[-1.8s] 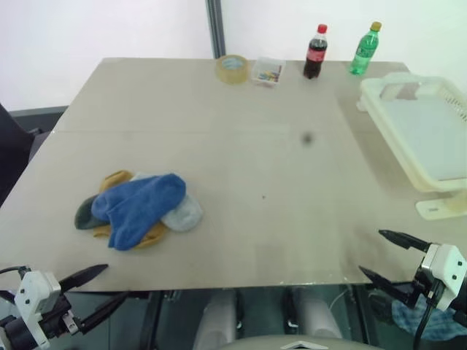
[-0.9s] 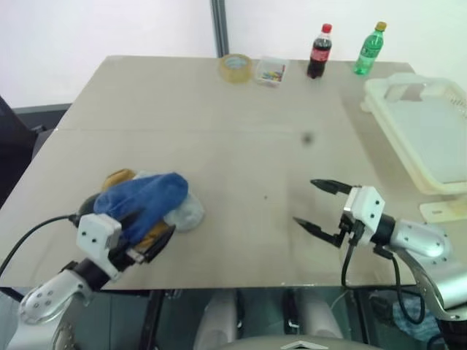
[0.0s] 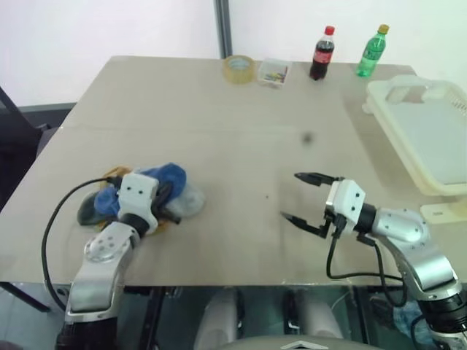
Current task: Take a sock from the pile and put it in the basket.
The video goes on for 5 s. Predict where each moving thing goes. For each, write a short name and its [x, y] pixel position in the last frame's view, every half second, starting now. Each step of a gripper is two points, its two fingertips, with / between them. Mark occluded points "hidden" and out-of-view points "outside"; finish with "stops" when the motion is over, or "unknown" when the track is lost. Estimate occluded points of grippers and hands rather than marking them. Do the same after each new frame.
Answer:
blue sock: [151, 198] [217, 187] [267, 192] [287, 194] [286, 194] [285, 190] [287, 196] [277, 199] [251, 187] [222, 170] [234, 166]
left gripper: [168, 183]/[173, 185] [229, 173]/[233, 175] [254, 171]/[262, 179] [263, 176]/[273, 187] [265, 182]/[275, 194] [267, 187]/[271, 192] [264, 188]/[266, 191] [253, 190]/[256, 193] [230, 175]/[232, 179] [204, 157]/[206, 160] [236, 154]/[237, 158]
right gripper: [294, 174]/[280, 212] [301, 170]/[284, 205] [326, 166]/[305, 196] [343, 172]/[321, 203] [314, 166]/[294, 196] [296, 169]/[289, 181] [315, 198]/[307, 208] [336, 186]/[314, 210] [338, 182]/[314, 211] stops

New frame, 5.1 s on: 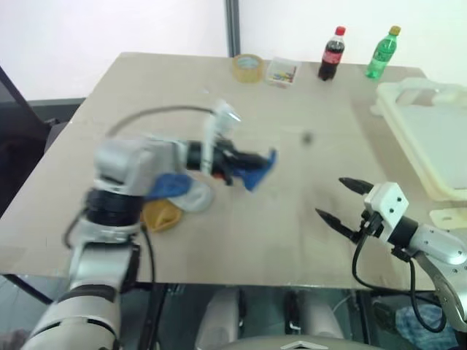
blue sock: [254, 170] [291, 212] [292, 214] [292, 204] [292, 207] [291, 211] stops
left gripper: [267, 160]/[268, 163] [281, 155]/[289, 168] [275, 187]/[277, 192] [263, 199]/[264, 203] [218, 190]/[227, 196] [169, 179]/[187, 187] [155, 190]/[178, 199] [155, 192]/[177, 197] [160, 192]/[168, 194] [159, 191]/[172, 195] [157, 189]/[179, 196]
right gripper: [339, 179]/[315, 209] [347, 182]/[321, 207] [318, 213]/[313, 221] [313, 194]/[316, 202] [304, 180]/[301, 201] [294, 167]/[283, 204] [289, 164]/[278, 204] [294, 155]/[286, 195] [296, 153]/[287, 193] stops

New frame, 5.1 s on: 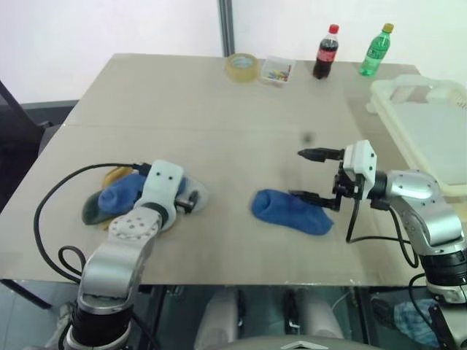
blue sock: [142, 192] [142, 192] [142, 192] [142, 192] [144, 186] [176, 170] [233, 158] [271, 158] [274, 157] [282, 163] [287, 196]
left gripper: [156, 189]/[180, 196] [154, 190]/[177, 196] [159, 191]/[167, 193] [153, 191]/[170, 195] [158, 184]/[162, 185] [188, 166]/[192, 168] [237, 149]/[246, 152] [247, 133]/[265, 136] [245, 151]/[248, 153] [247, 154]/[249, 157] [253, 183]/[254, 186]
right gripper: [298, 153]/[288, 192] [298, 152]/[289, 192] [298, 153]/[290, 192] [299, 153]/[290, 192] [299, 154]/[290, 193] [303, 153]/[291, 190] [315, 148]/[297, 176] [333, 143]/[307, 155] [304, 158]/[301, 165] [311, 160]/[308, 163] [319, 192]/[317, 195]

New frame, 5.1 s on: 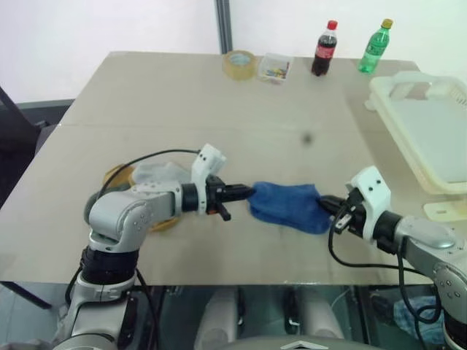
blue sock: [291, 211] [291, 211] [291, 212] [297, 214] [309, 217] [316, 219] [315, 216] [329, 196] [398, 90] [416, 106] [406, 114]
blue sock: [287, 202] [291, 211] [290, 212] [297, 212] [309, 214] [316, 216] [315, 214] [329, 193] [398, 88] [416, 104] [406, 113]
left gripper: [254, 189]/[255, 192] [245, 192]/[258, 204] [242, 194]/[255, 210] [273, 201]/[284, 220] [301, 208]/[310, 230] [316, 209]/[323, 234] [292, 182]/[297, 213] [282, 171]/[290, 203] [300, 131]/[316, 161] [301, 109]/[322, 136] [238, 108]/[261, 129]
right gripper: [321, 198]/[319, 202] [324, 208]/[317, 216] [317, 204]/[311, 209] [301, 214]/[298, 218] [321, 219]/[315, 230] [336, 218]/[326, 235] [317, 195]/[299, 213] [325, 194]/[318, 198] [398, 84]/[395, 89] [427, 95]/[418, 100] [432, 114]/[402, 118]

